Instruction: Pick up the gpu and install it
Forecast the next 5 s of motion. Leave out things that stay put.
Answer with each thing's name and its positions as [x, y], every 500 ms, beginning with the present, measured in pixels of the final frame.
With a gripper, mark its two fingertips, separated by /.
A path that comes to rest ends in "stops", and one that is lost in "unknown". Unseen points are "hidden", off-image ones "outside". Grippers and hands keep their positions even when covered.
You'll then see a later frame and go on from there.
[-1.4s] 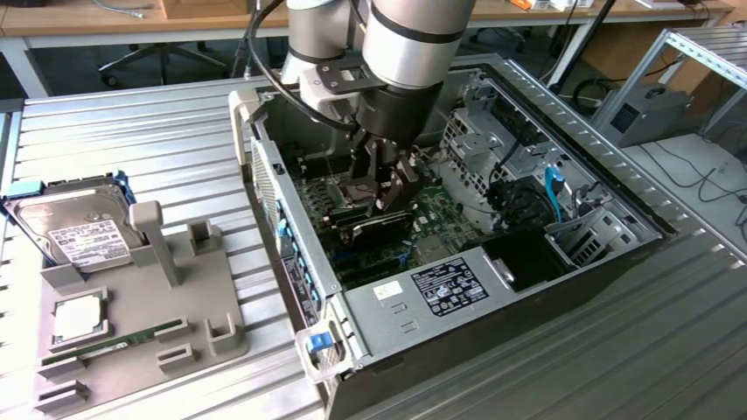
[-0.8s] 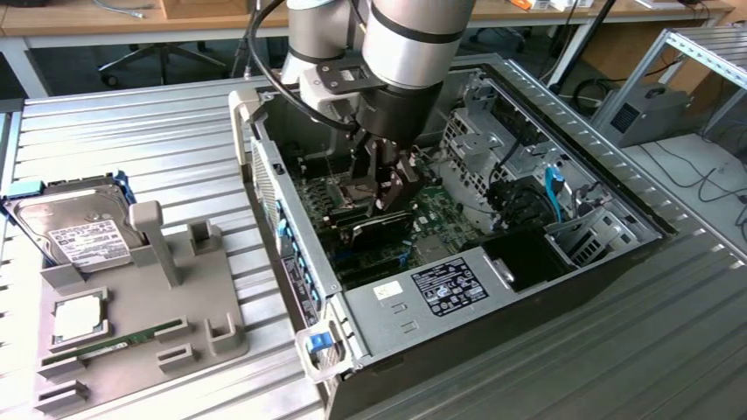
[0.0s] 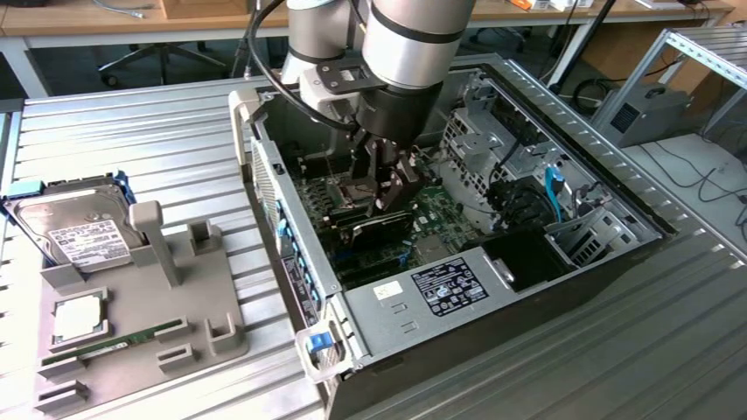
gripper: [359, 176]/[376, 210] [361, 183]/[373, 205] [367, 195]/[367, 195] [367, 195]/[367, 195] [366, 197]/[367, 197] [365, 202]/[366, 202] [364, 207]/[365, 207] [364, 211]/[364, 212] stops

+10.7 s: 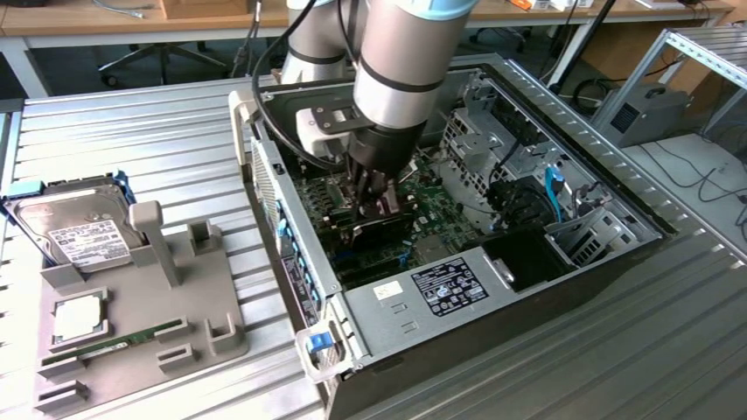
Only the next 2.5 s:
gripper: [360, 215]/[360, 215] [364, 212]/[364, 213] [367, 209]/[368, 210] [369, 205]/[370, 206] stops

